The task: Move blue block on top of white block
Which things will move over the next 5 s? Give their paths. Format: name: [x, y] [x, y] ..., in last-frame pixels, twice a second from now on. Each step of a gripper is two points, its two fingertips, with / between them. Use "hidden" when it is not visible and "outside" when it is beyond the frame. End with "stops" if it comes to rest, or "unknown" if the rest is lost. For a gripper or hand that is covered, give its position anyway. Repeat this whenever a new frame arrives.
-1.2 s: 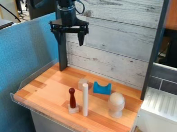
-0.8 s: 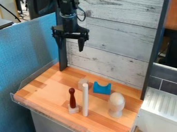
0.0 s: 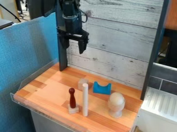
blue arch block: [102, 88] [102, 88] [102, 88] [102, 88] [102, 88] [102, 88] [102, 88] [104, 87] [102, 81] [95, 71] [87, 66]
black robot gripper: [65, 48]/[81, 53] [70, 58]/[80, 66] [84, 62]/[87, 70] [88, 73]/[89, 82] [91, 75]/[91, 83] [93, 78]/[93, 86] [95, 82]/[94, 91] [96, 86]/[95, 91] [94, 82]/[93, 86] [86, 72]/[85, 76] [78, 67]/[77, 70]

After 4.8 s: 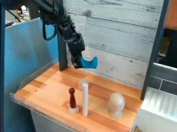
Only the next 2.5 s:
blue arch block: [89, 63] [86, 69] [85, 72] [85, 77] [84, 78] [84, 79]
black robot gripper: [79, 65]/[78, 68] [77, 69]/[75, 72] [76, 73]/[74, 76] [76, 78]/[74, 81] [76, 78]/[74, 81] [75, 79]/[73, 82]

